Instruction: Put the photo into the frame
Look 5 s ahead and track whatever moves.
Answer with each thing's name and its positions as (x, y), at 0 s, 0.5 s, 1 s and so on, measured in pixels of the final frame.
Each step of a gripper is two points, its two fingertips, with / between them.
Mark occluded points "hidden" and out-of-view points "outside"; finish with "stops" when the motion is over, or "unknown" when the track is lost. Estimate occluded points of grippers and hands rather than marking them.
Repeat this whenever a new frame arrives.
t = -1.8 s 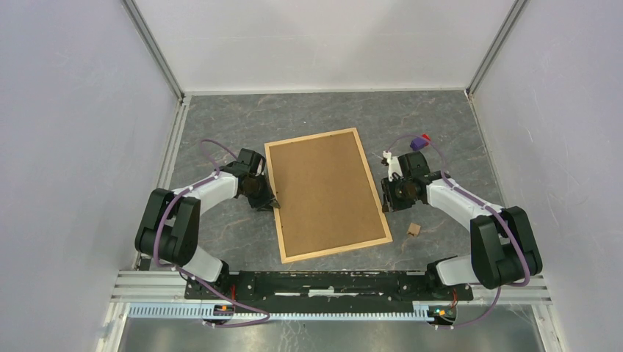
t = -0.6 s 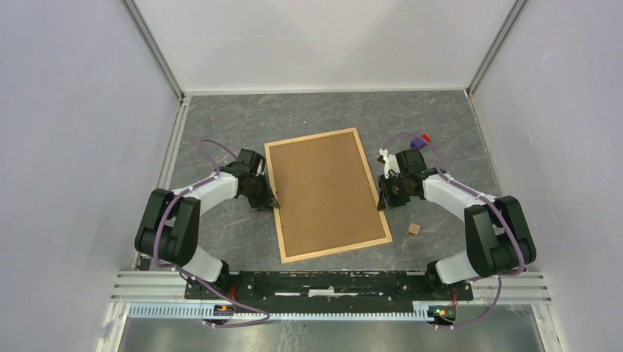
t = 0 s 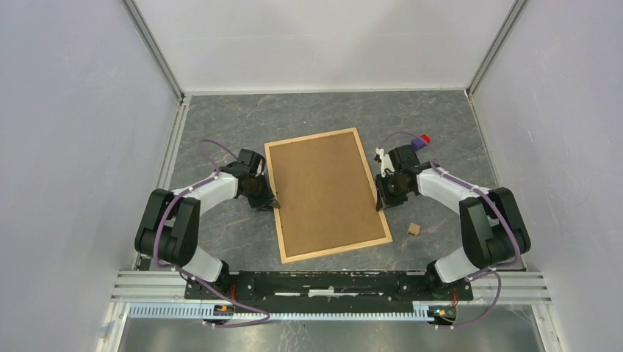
robot's right gripper: (377, 209)/(381, 208) (370, 206)/(382, 204) (375, 187)/(382, 185) (371, 180)/(377, 179) (369, 179)/(374, 178) (368, 179)/(374, 178) (362, 172)/(369, 171) (356, 165)/(368, 162) (360, 169)/(369, 167) (367, 206)/(375, 204) (366, 177)/(386, 171)

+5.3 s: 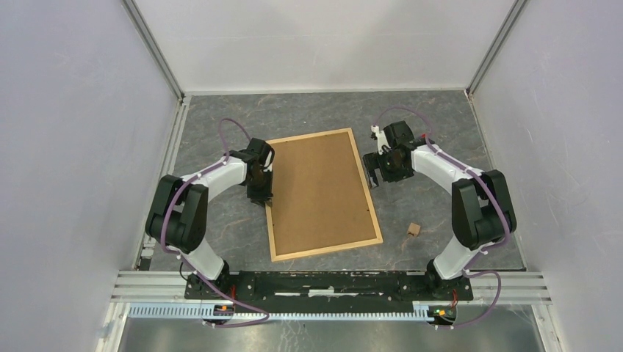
robot's right gripper: (371, 186)/(394, 180) (371, 188)/(393, 181) (373, 184)/(386, 180) (364, 187)/(372, 185) (363, 185)/(370, 184) (361, 185)/(369, 184) (361, 185)/(369, 183) (363, 185)/(371, 183) (363, 186)/(372, 184) (363, 187)/(374, 184) (362, 187)/(377, 181)

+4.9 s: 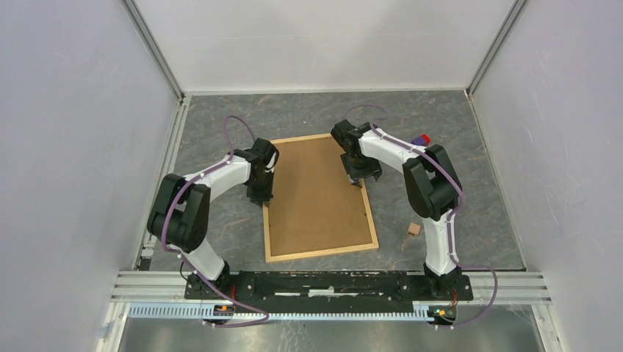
robot's right gripper: (362, 187)/(377, 182) (359, 185)/(377, 178) (354, 170)/(378, 163) (354, 153)/(375, 150) (357, 150)/(372, 148) (356, 152)/(366, 151) stops

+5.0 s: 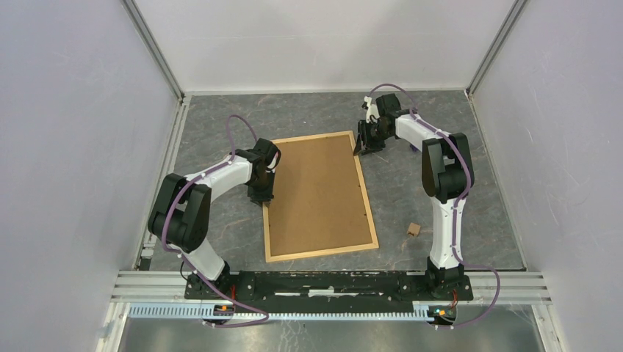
robot's right gripper: (357, 153)/(363, 153) (359, 153)/(364, 153) (358, 153)/(364, 153) (357, 154)/(368, 153) (351, 156)/(367, 154) (361, 161)/(374, 159) (365, 151)/(375, 149) (360, 159)/(369, 157) stops

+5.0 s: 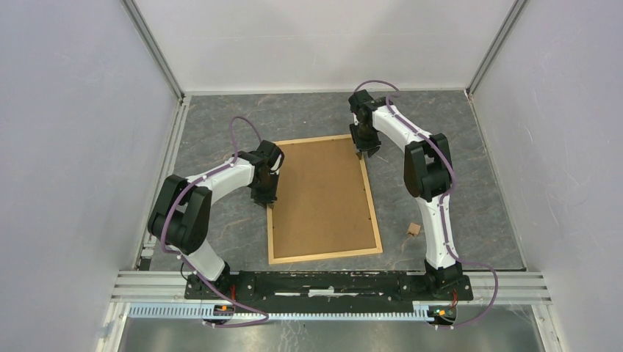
wooden picture frame with brown backing: (317, 198) (317, 198) (317, 198) (317, 198) (317, 198) (317, 198) (317, 198) (320, 200) (321, 204) (316, 212) (316, 212)
robot's left gripper: (268, 206)/(272, 207) (268, 207)/(272, 207) (268, 207)/(271, 207) (268, 207)/(271, 207) (268, 207)/(272, 207) (268, 207)/(272, 207) (268, 207)/(272, 207) (269, 207)/(272, 208) (271, 216)/(274, 215) (259, 209)/(281, 208) (255, 189)/(273, 186)
robot's right gripper: (362, 157)/(370, 156) (355, 159)/(367, 157) (355, 160)/(367, 158) (363, 152)/(370, 151) (361, 157)/(368, 156) (361, 158)/(368, 156) (358, 158)/(366, 157) (361, 159)/(376, 154) (352, 177)/(369, 172) (361, 186)/(384, 179) (360, 167)/(383, 160)

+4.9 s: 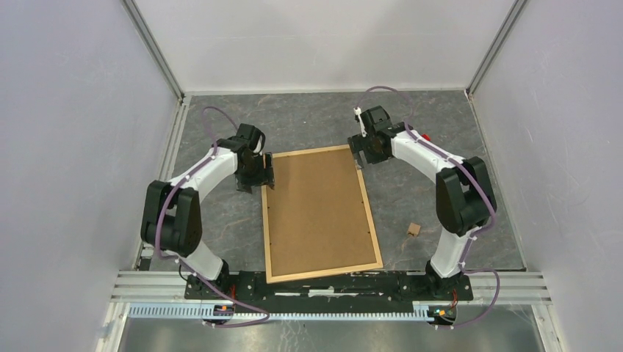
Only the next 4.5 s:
robot's right gripper: (361, 165)/(384, 157) (359, 160)/(377, 157) (358, 164)/(367, 162) (357, 167)/(365, 165) stops

